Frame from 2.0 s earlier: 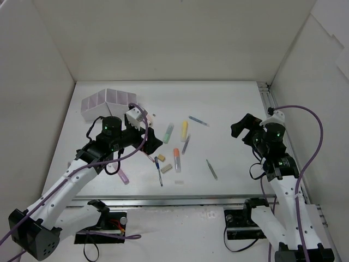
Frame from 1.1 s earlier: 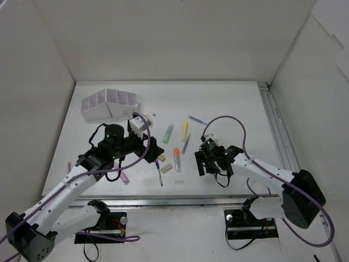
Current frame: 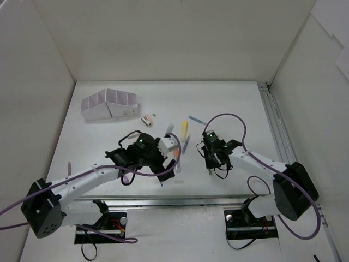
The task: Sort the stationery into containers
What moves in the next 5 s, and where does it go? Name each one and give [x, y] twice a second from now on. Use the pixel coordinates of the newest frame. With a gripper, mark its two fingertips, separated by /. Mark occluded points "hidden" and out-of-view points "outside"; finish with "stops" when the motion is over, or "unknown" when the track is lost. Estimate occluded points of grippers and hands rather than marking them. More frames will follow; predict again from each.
slim green highlighter pen: [209, 165] [214, 155] [213, 156] [213, 155] [208, 141] hidden hidden [185, 141] [184, 142] [182, 145] hidden
clear pen cap: [179, 182] hidden hidden hidden hidden [172, 151] hidden hidden hidden hidden hidden
robot's left gripper: [165, 160]/[174, 175] [174, 177]/[179, 191] [175, 176]/[179, 186] [178, 180]/[178, 180] [171, 156]/[171, 157] [171, 155]/[171, 155] [175, 152]/[175, 153] [175, 153]/[176, 153] stops
robot's right gripper: [208, 167]/[209, 167] [213, 157]/[214, 157] [213, 158]/[213, 158] [213, 158]/[213, 158] [207, 144]/[207, 143] [193, 126]/[193, 126] [189, 137]/[189, 136] [188, 140]/[187, 139] [187, 141]/[186, 141] [184, 144]/[184, 143] [184, 144]/[183, 144]

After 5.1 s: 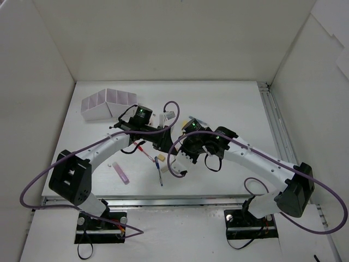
slim green highlighter pen: hidden hidden hidden [173, 143] [160, 119] [152, 114] [143, 113] hidden hidden hidden hidden
clear pen cap: hidden hidden hidden [166, 145] [154, 112] hidden hidden hidden hidden hidden hidden
robot's left gripper: [177, 153]/[178, 153] [182, 149]/[182, 149] [180, 130]/[184, 136] [148, 111]/[161, 123] [140, 112]/[156, 119] [148, 109]/[157, 113] [148, 107]/[148, 108] [111, 80]/[112, 80] [111, 85]/[112, 85] [100, 85]/[117, 85] [101, 86]/[120, 89]
robot's right gripper: [184, 144]/[183, 144] [186, 142]/[185, 142] [180, 155]/[179, 154] [175, 140]/[175, 140] [157, 121]/[158, 121] [153, 122]/[153, 121] [150, 128]/[162, 115] [174, 123]/[190, 116] [186, 129]/[203, 124] [194, 127]/[212, 121] [205, 123]/[218, 116]

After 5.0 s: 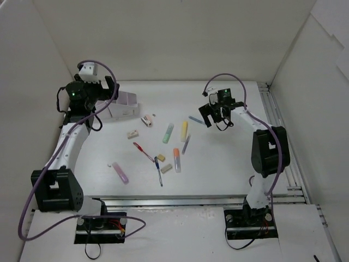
slim blue highlighter pen: [198, 121] [199, 121] [200, 121] hidden hidden hidden hidden hidden [112, 96] hidden hidden
robot's left gripper: [99, 83]/[118, 84] [108, 105]/[126, 109] [112, 107]/[129, 112] [162, 117]/[171, 134] [176, 128]/[180, 146] [177, 137]/[177, 138] [147, 110]/[148, 111] [114, 78]/[115, 78] [113, 82]/[114, 82] [101, 87]/[118, 86] [108, 97]/[127, 97]
robot's right gripper: [205, 123]/[218, 115] [202, 128]/[211, 121] [204, 127]/[205, 126] [187, 137]/[187, 137] [177, 143]/[177, 144] [176, 137]/[176, 137] [187, 121]/[201, 124] [210, 122]/[228, 125] [210, 123]/[227, 127] [203, 127]/[221, 130] [181, 137]/[196, 137]

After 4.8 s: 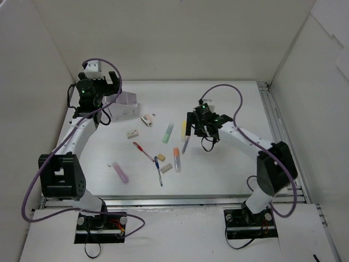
slim purple highlighter pen: [186, 144] [186, 144] [188, 145] [183, 141] [172, 136] [162, 128] [128, 98] [115, 91] [110, 90] [107, 88] hidden
robot's left gripper: [101, 80]/[120, 80] [109, 118]/[127, 117] [102, 118]/[121, 116] [125, 119]/[141, 121] [158, 124]/[168, 127] [168, 122]/[168, 122] [125, 87]/[126, 87] [113, 86]/[113, 86] [111, 83]/[112, 83] [105, 81]/[107, 81] [91, 98]/[109, 94]
robot's right gripper: [189, 133]/[206, 134] [180, 142]/[194, 142] [186, 149]/[188, 149] [192, 148]/[193, 148] [171, 143]/[172, 142] [165, 138]/[169, 135] [176, 128]/[193, 124] [186, 131]/[203, 129] [187, 134]/[204, 131] stops

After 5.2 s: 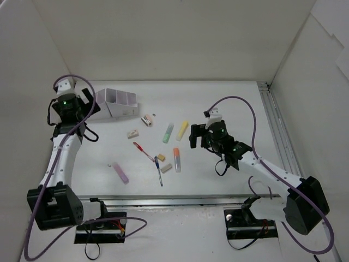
slim pink highlighter pen: hidden [69, 172] hidden [75, 166] [92, 146] [123, 113] [149, 109] [155, 113] [156, 115] [157, 115] [163, 118]
robot's left gripper: [76, 113]/[94, 104] [60, 176]/[74, 161] [67, 178]/[74, 170] [72, 170]/[73, 170] [89, 152]/[90, 151] [118, 101]/[118, 101] [155, 115]/[155, 115] [154, 112]/[155, 112] [156, 114]/[156, 114] [158, 115]/[158, 115] [147, 118]/[166, 121]
robot's right gripper: [190, 138]/[207, 135] [188, 142]/[205, 139] [189, 141]/[205, 137] [191, 140]/[208, 136] [194, 139]/[211, 135] [195, 139]/[212, 134] [163, 137]/[177, 128] [158, 134]/[170, 125] [157, 132]/[163, 126] [159, 126]/[160, 125] [168, 127]/[169, 126]

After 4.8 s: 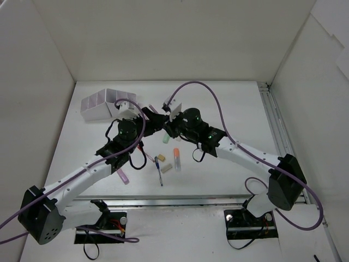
slim pink highlighter pen: [158, 115] [168, 122] [173, 133] hidden hidden hidden [110, 86] hidden [112, 100] stops
robot's left gripper: [152, 121]/[164, 117] [147, 118]/[162, 136] [165, 124]/[169, 141] [171, 139]/[171, 140] [160, 121]/[160, 122] [119, 90]/[120, 90] [112, 87]/[112, 87] [108, 90]/[113, 90] [100, 84]/[117, 85] [110, 124]/[127, 121] [125, 153]/[140, 145]
robot's right gripper: [161, 126]/[162, 125] [181, 129]/[182, 128] [178, 144]/[179, 143] [177, 143]/[177, 142] [176, 129]/[190, 119] [203, 127]/[222, 122] [208, 125]/[227, 122] [208, 129]/[228, 126] [206, 130]/[224, 128] [188, 135]/[206, 135] [189, 137]/[207, 137]

